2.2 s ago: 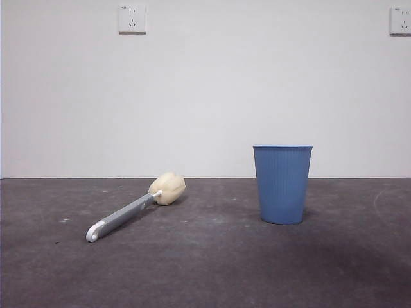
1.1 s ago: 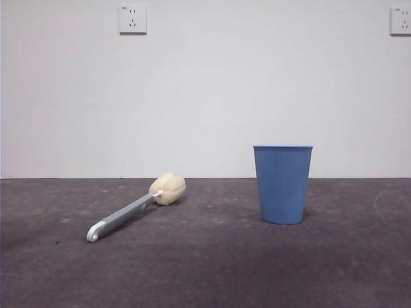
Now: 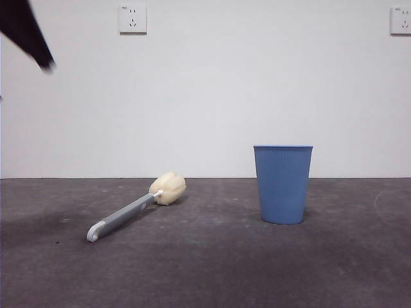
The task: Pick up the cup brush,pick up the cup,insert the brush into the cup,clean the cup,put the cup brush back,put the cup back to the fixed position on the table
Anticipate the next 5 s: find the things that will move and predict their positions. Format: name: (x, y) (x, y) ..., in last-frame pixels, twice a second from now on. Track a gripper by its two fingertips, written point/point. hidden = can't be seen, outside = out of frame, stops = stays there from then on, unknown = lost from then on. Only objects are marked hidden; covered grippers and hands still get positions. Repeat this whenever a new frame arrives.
grey-handled sponge cup brush: (138, 205) (138, 205) (138, 205) (139, 206) (137, 158) (113, 72) (91, 50) (91, 52) (90, 55) (88, 67) (106, 113)
blue ribbed plastic cup: (283, 184) (283, 184) (283, 184) (283, 184) (283, 184) (283, 184) (283, 184) (283, 184) (280, 180) (281, 172) (331, 167)
left gripper: (0, 98)/(49, 69) (78, 177)/(134, 182) (81, 217)/(131, 226) (98, 225)/(116, 229) (94, 171)/(101, 175) (59, 74)/(66, 77) (28, 48)/(34, 52) (28, 48)/(33, 52) (24, 50)/(29, 54) (13, 59)/(18, 62) (1, 96)/(6, 100)
right gripper: outside outside outside outside outside (318, 89)/(372, 124) (273, 168)/(329, 177) (256, 186)/(304, 190) (252, 185)/(294, 186) (257, 180)/(294, 179) (322, 198)/(339, 184)

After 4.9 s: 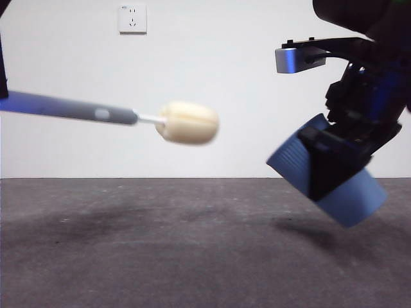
grey-handled sponge cup brush: (101, 113) (133, 123) (167, 139) (175, 145) (160, 143) (164, 143) (162, 141) (142, 136) (148, 150) (167, 202) (167, 205)
blue ribbed plastic cup: (328, 171) (330, 153) (307, 148) (298, 147) (312, 145) (310, 142) (321, 139) (343, 88) (330, 25) (324, 31) (303, 64)
left gripper: (0, 95)/(4, 99) (7, 102)/(11, 107) (60, 121)/(60, 126) (80, 131)/(76, 136) (50, 128)/(46, 133) (56, 129)/(53, 134) (61, 125)/(57, 130) (66, 126)/(67, 130) (112, 158)/(121, 162) (132, 218)/(152, 220) (119, 211)/(165, 206)
right gripper: (313, 200)/(334, 186) (339, 191)/(337, 177) (326, 191)/(313, 175) (318, 192)/(305, 175) (329, 188)/(317, 173) (325, 185)/(314, 169) (336, 180)/(327, 165) (336, 108)/(356, 104) (298, 26)/(350, 34) (292, 33)/(346, 42) (274, 71)/(327, 77)

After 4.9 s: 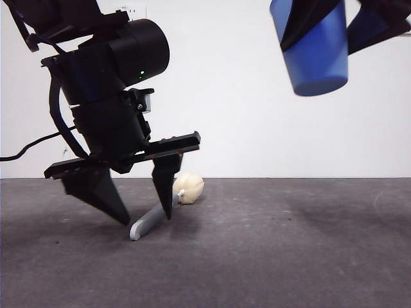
blue ribbed plastic cup: (313, 44) (278, 116) (279, 160) (280, 174) (281, 183) stops
left gripper: (126, 224)/(170, 219) (102, 177)/(153, 173) (49, 60)/(100, 45) (35, 56)/(87, 42) (27, 58)/(76, 46) (26, 64)/(63, 53) (35, 64)/(51, 59) (41, 43)/(48, 41) outside outside outside
right gripper: (283, 50)/(338, 56) (253, 124)/(300, 128) (256, 170)/(296, 174) (256, 184)/(296, 185) (269, 183)/(311, 188) (318, 104)/(347, 127) (349, 75)/(364, 91) (356, 76)/(365, 83) stops

